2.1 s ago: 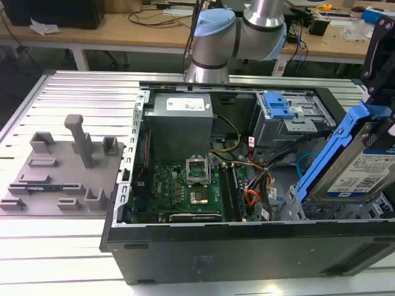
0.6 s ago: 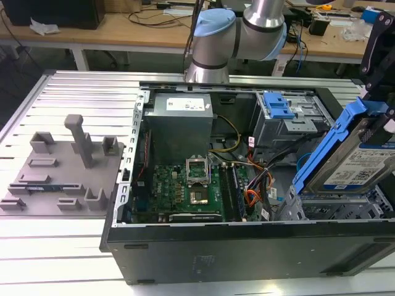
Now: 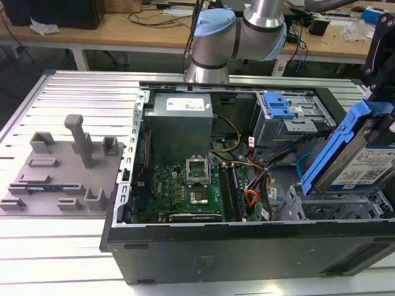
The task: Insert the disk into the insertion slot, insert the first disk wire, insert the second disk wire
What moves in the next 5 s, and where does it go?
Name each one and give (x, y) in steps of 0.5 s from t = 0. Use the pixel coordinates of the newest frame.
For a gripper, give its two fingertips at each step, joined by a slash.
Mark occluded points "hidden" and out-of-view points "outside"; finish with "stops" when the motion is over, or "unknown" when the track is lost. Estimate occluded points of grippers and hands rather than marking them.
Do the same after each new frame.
hard disk in blue caddy: (368, 150) (368, 150) (368, 150) (367, 148) (366, 146) (365, 144) (364, 143) (364, 144) (363, 145) stops
gripper: (364, 123)/(377, 141) (366, 124)/(379, 142) (365, 122)/(378, 140) (362, 119)/(375, 136) (363, 117)/(376, 134) (360, 115)/(372, 131) (359, 115)/(371, 132) (359, 116)/(371, 132) (357, 118)/(369, 134) stops

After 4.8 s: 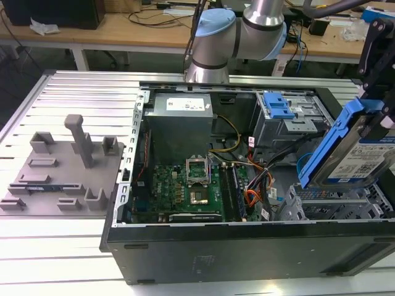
hard disk in blue caddy: (363, 146) (362, 148) (361, 149) (360, 151) (358, 155) (357, 158) (356, 161) (356, 161) (360, 157) (364, 153) (368, 150)
gripper: (359, 120)/(370, 136) (358, 121)/(369, 138) (357, 123)/(368, 140) (355, 126)/(367, 143) (354, 129)/(365, 146) (351, 133)/(362, 150) (349, 136)/(359, 153) (348, 137)/(358, 153) (350, 133)/(361, 149) (360, 126)/(372, 142) (362, 125)/(374, 141)

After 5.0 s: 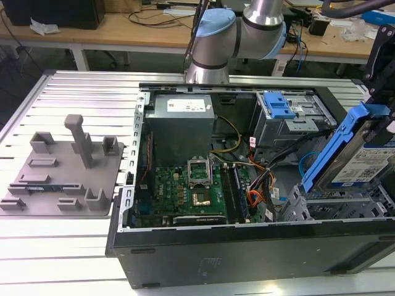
hard disk in blue caddy: (368, 150) (367, 150) (367, 150) (366, 152) (364, 154) (357, 162) (347, 175) (337, 188) (327, 201) (321, 208) (321, 208)
gripper: (362, 125)/(374, 141) (361, 123)/(373, 139) (361, 124)/(373, 140) (359, 126)/(371, 142) (358, 129)/(369, 145) (356, 132)/(367, 148) (353, 136)/(364, 152) (349, 142)/(359, 158) (344, 150)/(354, 166) (341, 142)/(360, 172) (340, 141)/(360, 172)

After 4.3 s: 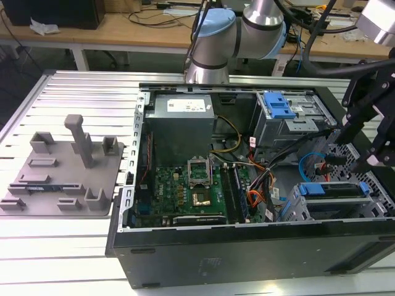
gripper: (342, 146)/(356, 168) (340, 141)/(360, 172) (340, 141)/(360, 172) (340, 141)/(360, 172) (340, 141)/(360, 173) (351, 144)/(374, 175) (357, 146)/(378, 176) (354, 148)/(376, 174) (346, 142)/(366, 166) (352, 139)/(369, 156) (353, 140)/(363, 149)

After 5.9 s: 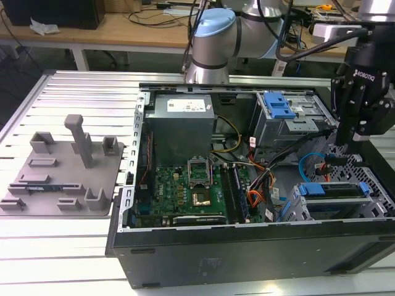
gripper: (342, 146)/(352, 154) (338, 150)/(347, 158) (338, 153)/(346, 161) (336, 155)/(344, 163) (336, 155)/(345, 163) (336, 155)/(344, 163) (335, 156)/(344, 163) stops

